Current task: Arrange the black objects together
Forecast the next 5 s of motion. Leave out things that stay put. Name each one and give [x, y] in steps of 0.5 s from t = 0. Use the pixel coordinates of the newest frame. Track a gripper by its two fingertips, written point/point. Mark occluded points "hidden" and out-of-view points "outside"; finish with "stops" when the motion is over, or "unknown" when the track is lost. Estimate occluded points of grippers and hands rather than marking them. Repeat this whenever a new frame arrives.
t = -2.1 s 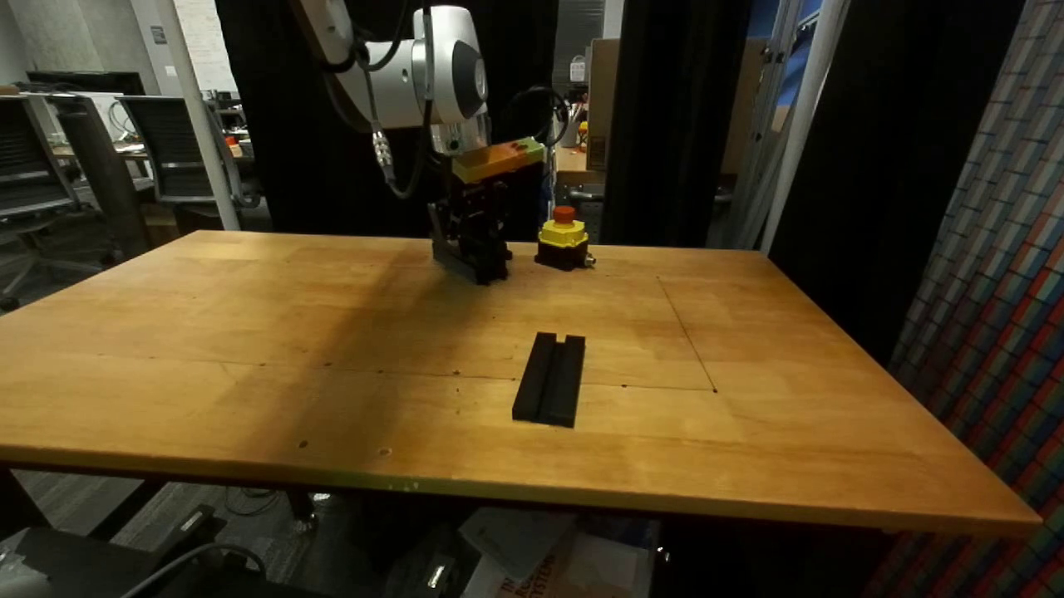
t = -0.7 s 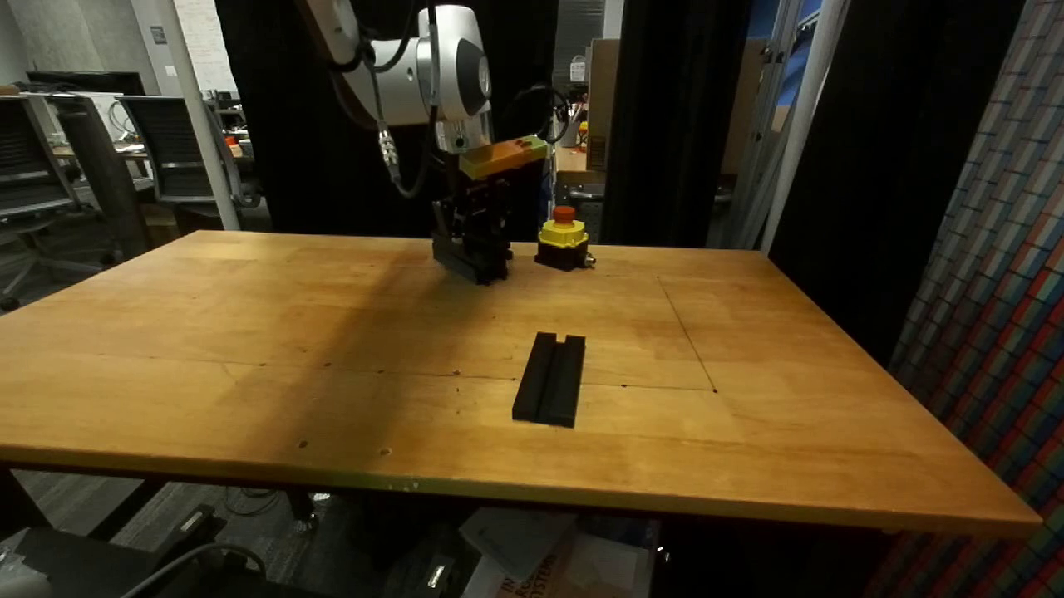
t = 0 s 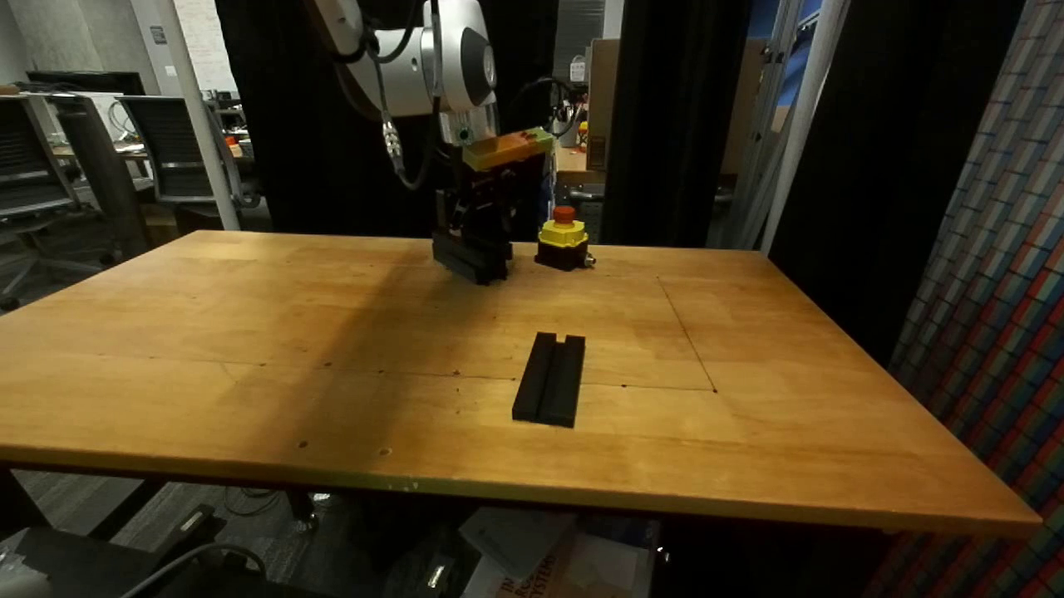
black grooved block: [550, 379] [550, 379] [550, 379] [550, 379] [550, 379] [550, 379] [550, 379] [552, 378] [559, 375] [566, 372] [569, 336]
gripper: [508, 231]/[468, 248] [523, 197]/[476, 214] [558, 215]/[498, 225] [562, 284]/[495, 280] [571, 349]/[501, 339] [579, 368]/[508, 356] [587, 375]/[513, 365] [596, 387]/[520, 378] [598, 401]/[522, 390] [593, 398]/[537, 390] [603, 357]/[548, 354]

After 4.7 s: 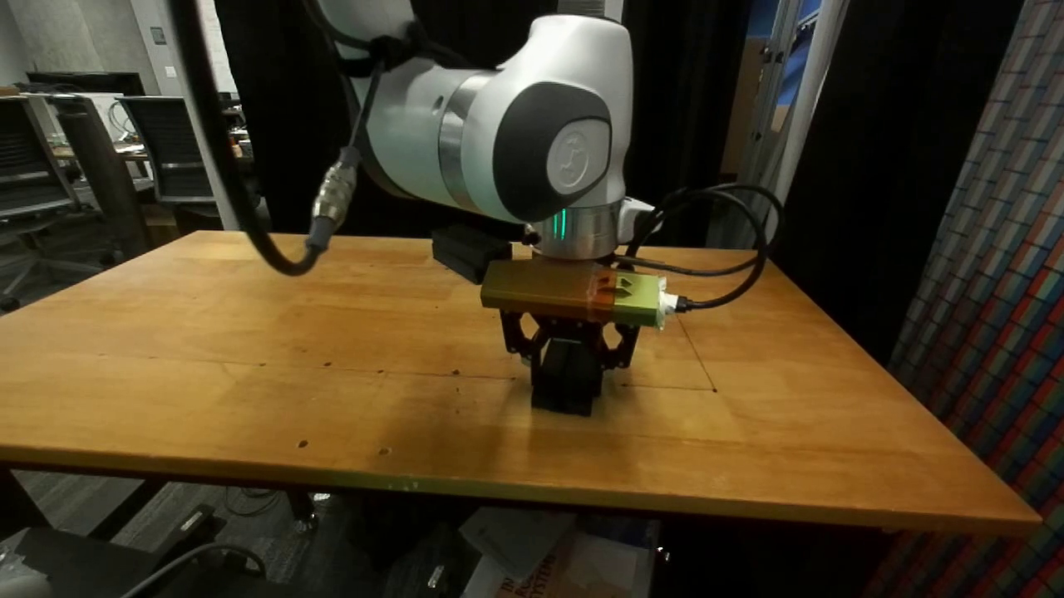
black grooved block: [569, 370] [570, 305] [549, 260] [520, 234] [492, 235] [478, 239] [471, 237] stops
gripper: [596, 390]/[541, 383] [599, 318]/[547, 320] [563, 258]/[518, 266] [549, 235]/[512, 247] [528, 235]/[497, 248] [510, 236]/[482, 248] [495, 234]/[468, 246] stops

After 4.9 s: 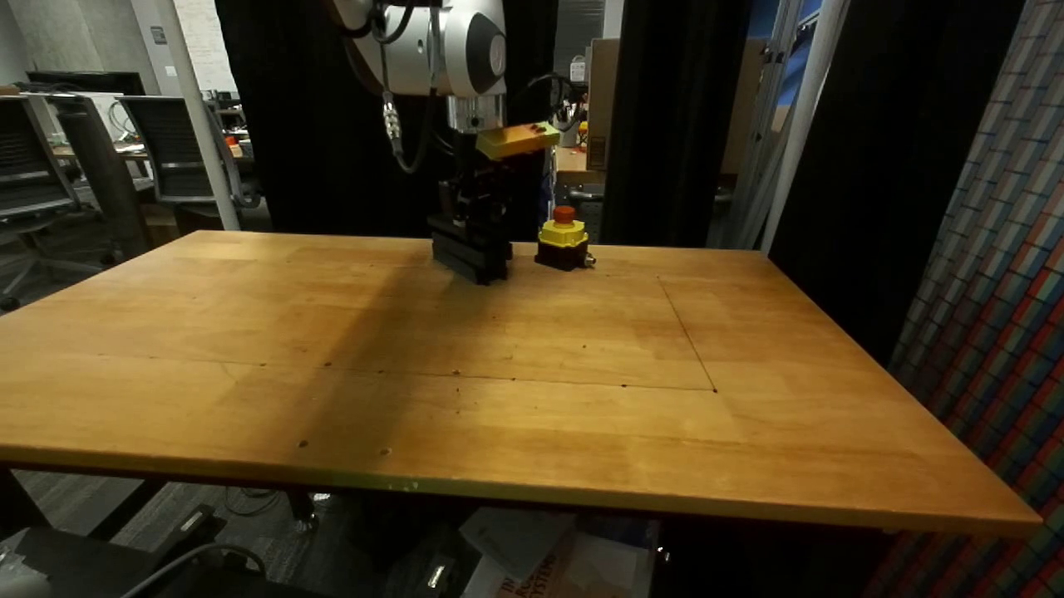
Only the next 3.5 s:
gripper: [497, 230]/[469, 240] [497, 235]/[468, 245] [497, 237]/[468, 246] [500, 233]/[465, 244] [501, 227]/[460, 239] [491, 192]/[438, 200] [474, 181]/[407, 183] [442, 172]/[364, 163]

